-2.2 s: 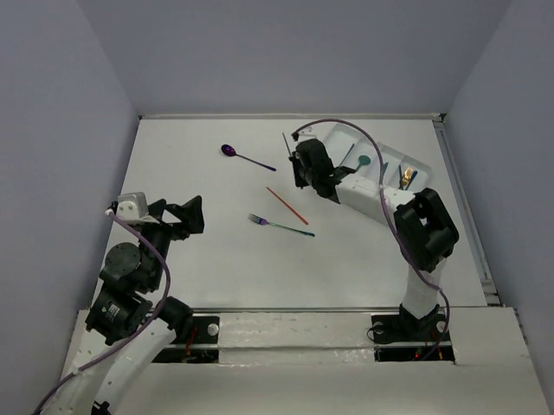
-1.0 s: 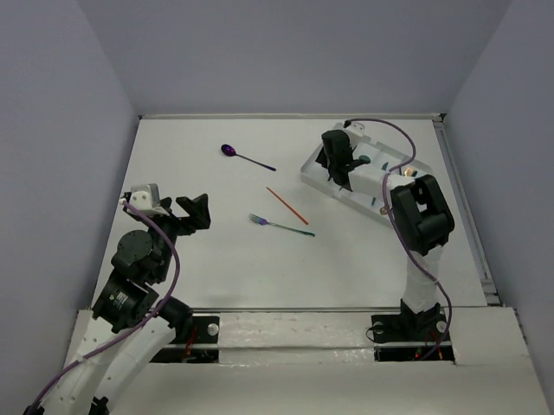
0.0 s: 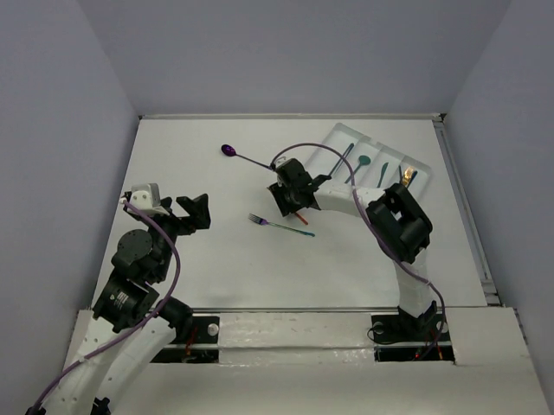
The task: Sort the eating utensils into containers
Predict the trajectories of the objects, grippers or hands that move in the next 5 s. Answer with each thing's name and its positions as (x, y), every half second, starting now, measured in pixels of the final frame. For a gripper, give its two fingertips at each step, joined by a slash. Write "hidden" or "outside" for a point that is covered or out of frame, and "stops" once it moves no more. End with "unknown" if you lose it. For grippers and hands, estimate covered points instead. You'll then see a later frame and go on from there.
orange chopstick: (287, 206) (287, 207) (309, 174) (335, 137) (332, 149) (325, 158) stops
iridescent fork: (281, 226) (281, 226) (281, 226) (281, 226) (281, 226) (281, 226) (281, 226) (281, 226) (289, 217) (343, 191) (398, 179)
right gripper: (283, 215)/(293, 204) (287, 211)/(290, 208) (306, 182)/(309, 181) (329, 149)/(332, 150) (329, 152)/(332, 154) (325, 152)/(338, 160) (293, 204)/(306, 201) (279, 228)/(286, 222) (286, 218)/(290, 215) (340, 190)/(343, 190) (395, 176)/(399, 178)

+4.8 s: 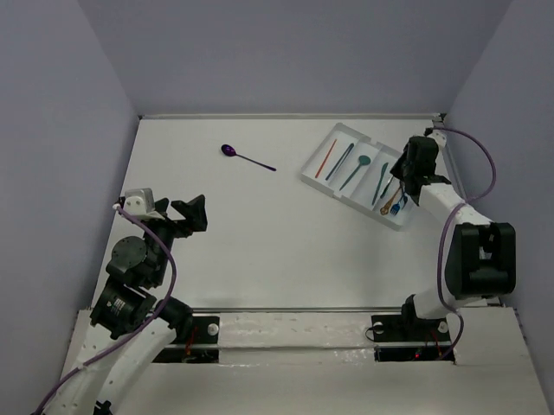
iridescent fork: (396, 172) (400, 188) (393, 190) stops
purple spoon: (248, 158) (248, 158) (248, 158) (248, 158) (248, 158) (248, 158) (250, 168) (255, 183) stops
right gripper: (392, 171)/(396, 174) (399, 181)/(403, 183) (390, 175)/(407, 185) (297, 144)/(318, 147) (264, 162)/(280, 156) (259, 170)/(272, 163) (266, 183)/(274, 177) (275, 201)/(279, 197) (272, 206)/(279, 200) (267, 203)/(277, 195) (266, 197)/(275, 189)

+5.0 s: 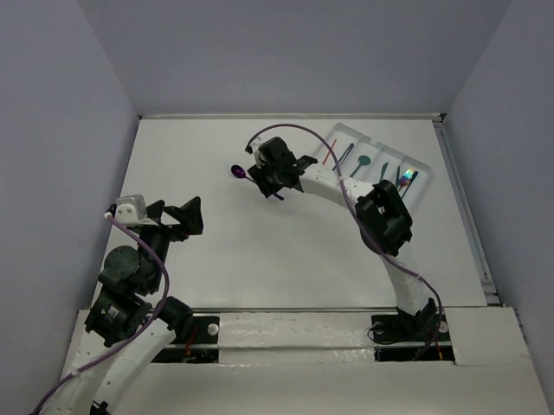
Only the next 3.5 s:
purple spoon: (257, 183) (257, 184) (271, 174) (321, 142) (351, 151) (362, 169) stops
left gripper: (164, 201)/(199, 197) (164, 200)/(200, 197) (165, 200)/(201, 196) (166, 200)/(202, 195) (167, 199)/(202, 195) (167, 199)/(203, 195) (166, 199)/(203, 195) (142, 184)/(180, 180)
right gripper: (266, 196)/(274, 188) (256, 193)/(263, 186) (275, 182)/(278, 179) (320, 154)/(324, 153) (345, 157)/(349, 159) (347, 155)/(367, 167) (354, 141)/(376, 153) (421, 122)/(453, 130)

